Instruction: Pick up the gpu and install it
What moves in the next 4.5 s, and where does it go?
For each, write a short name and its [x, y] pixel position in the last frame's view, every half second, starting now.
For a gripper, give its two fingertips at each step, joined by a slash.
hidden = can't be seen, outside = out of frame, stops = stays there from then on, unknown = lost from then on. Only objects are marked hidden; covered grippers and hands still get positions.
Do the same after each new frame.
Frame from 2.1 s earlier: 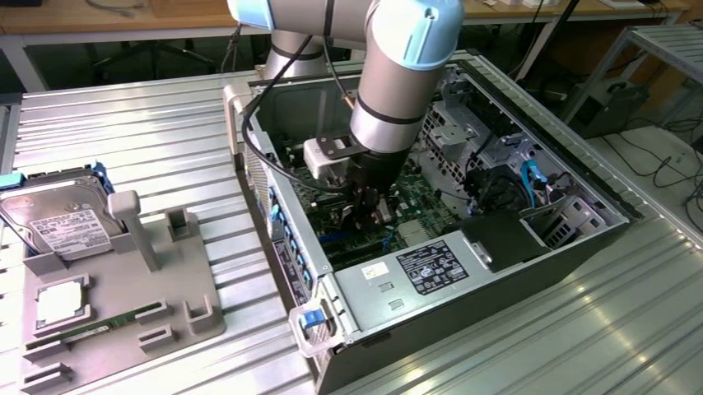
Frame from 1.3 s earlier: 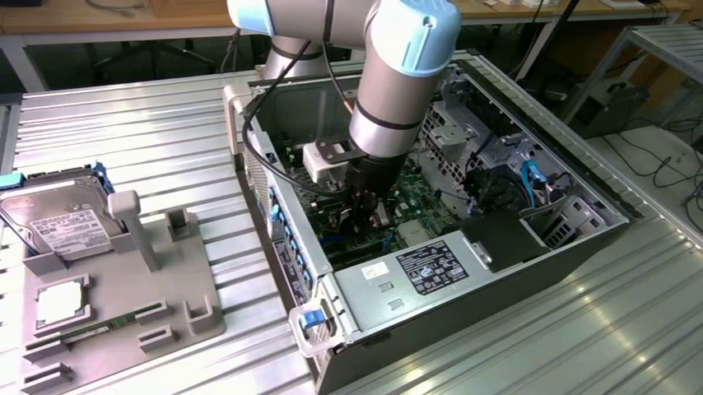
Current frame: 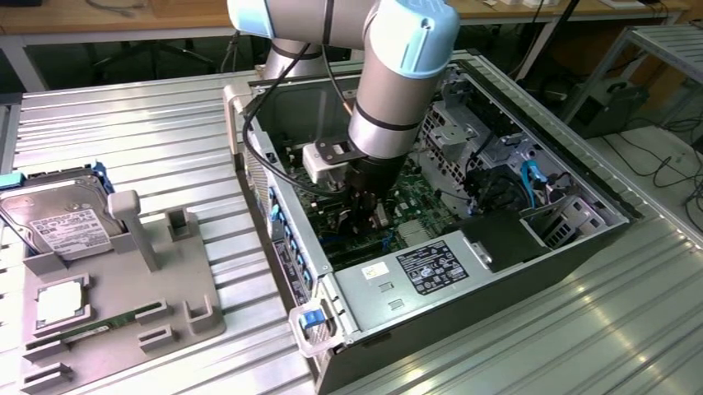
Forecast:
gripper: [347, 228]/[352, 237] [347, 227]/[352, 237] [347, 223]/[354, 236] [350, 217]/[357, 230] [353, 209]/[360, 222] [356, 200]/[364, 213] [358, 193]/[366, 206] [360, 197]/[364, 202] stops

